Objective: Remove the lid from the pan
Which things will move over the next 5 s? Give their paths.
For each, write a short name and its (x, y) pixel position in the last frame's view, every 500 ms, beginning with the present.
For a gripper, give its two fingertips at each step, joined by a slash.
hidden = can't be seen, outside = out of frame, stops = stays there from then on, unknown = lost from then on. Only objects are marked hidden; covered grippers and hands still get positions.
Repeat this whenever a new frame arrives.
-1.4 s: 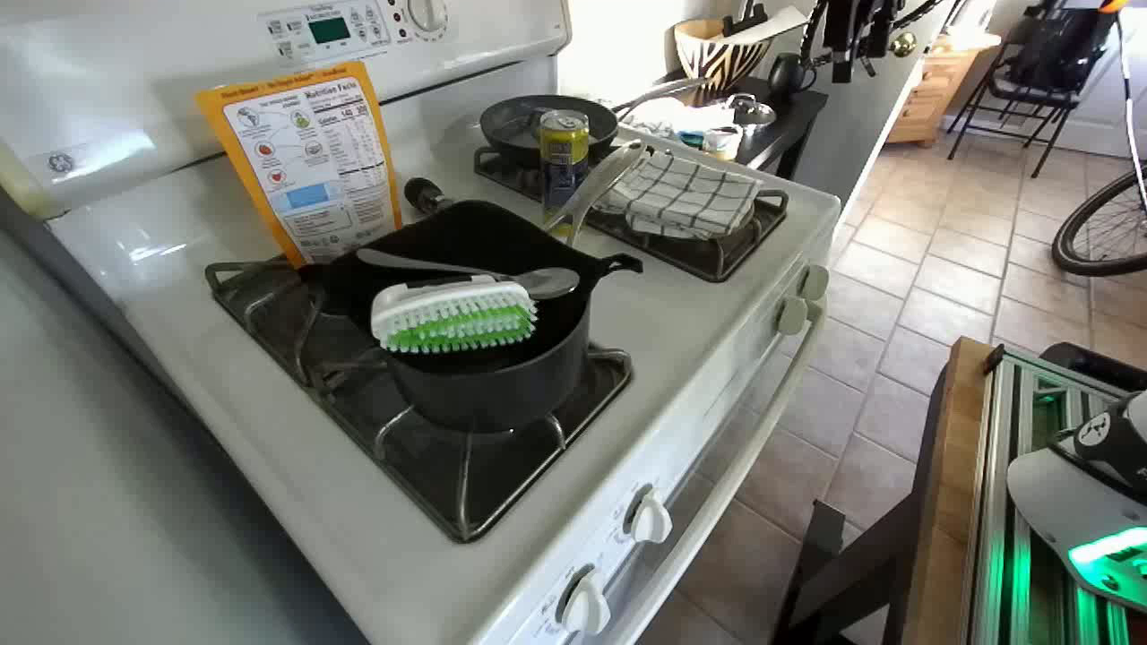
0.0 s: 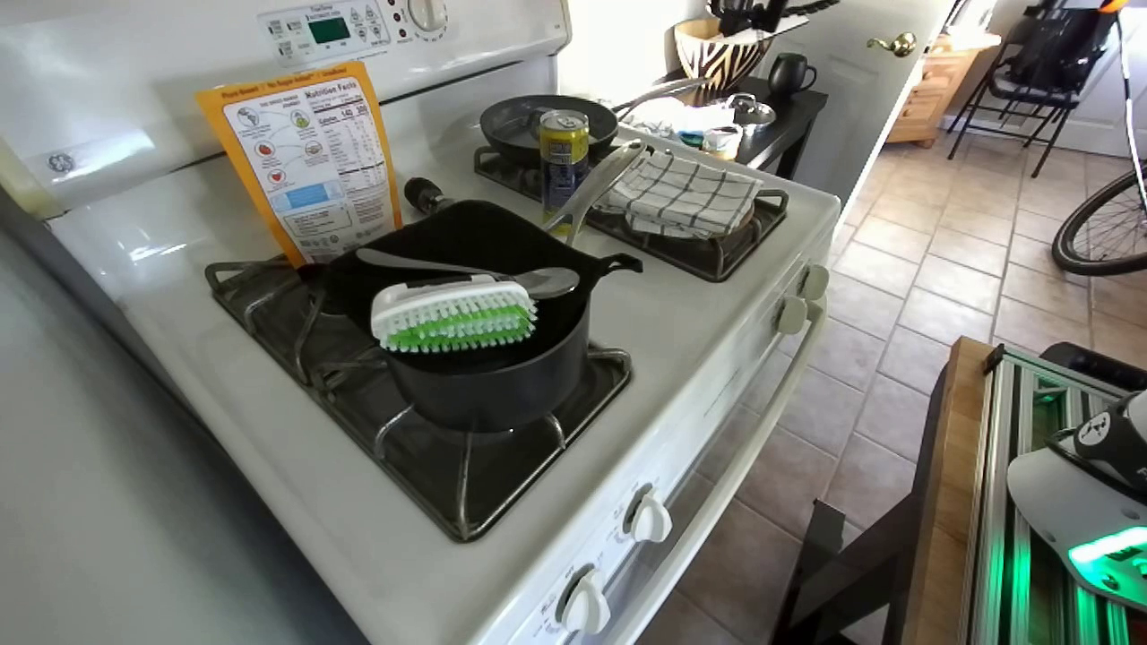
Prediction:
glass pan lid: (548, 124) (548, 124) (548, 124) (548, 124) (548, 124) (548, 124) (548, 124) (547, 124) (547, 124) (554, 86) (582, 68)
gripper: (762, 28)/(724, 33) (628, 14)/(590, 17) (610, 26)/(570, 28) (593, 83)/(553, 95) (582, 112)/(550, 123) (569, 117)/(542, 124) (566, 123)/(545, 131) (561, 126)/(552, 131) (560, 127)/(554, 130) (564, 74)/(558, 76) (595, 31)/(588, 32)

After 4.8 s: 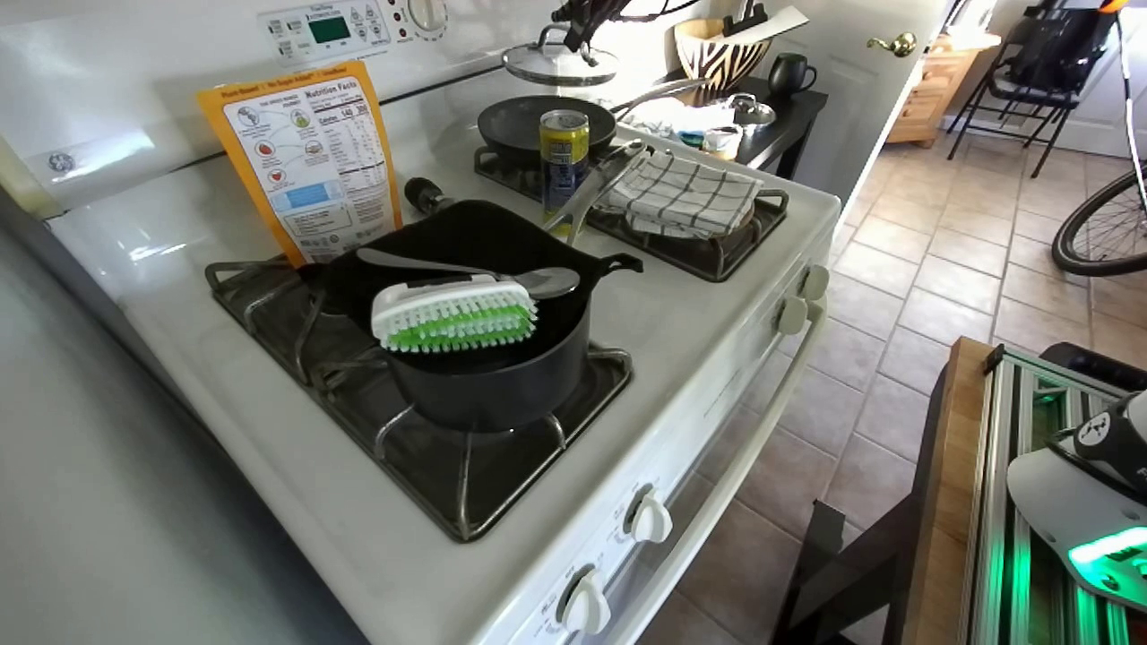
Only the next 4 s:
glass pan lid: (559, 63) (616, 77) (673, 91) (725, 107) (717, 149) (698, 169) (694, 185) stops
gripper: (577, 45)/(570, 47) (640, 17)/(633, 20) (715, 31)/(708, 34) (745, 88)/(736, 91) (734, 130)/(724, 134) (714, 151)/(704, 154) (714, 162)/(698, 169) (723, 132)/(687, 144) (790, 27)/(753, 26)

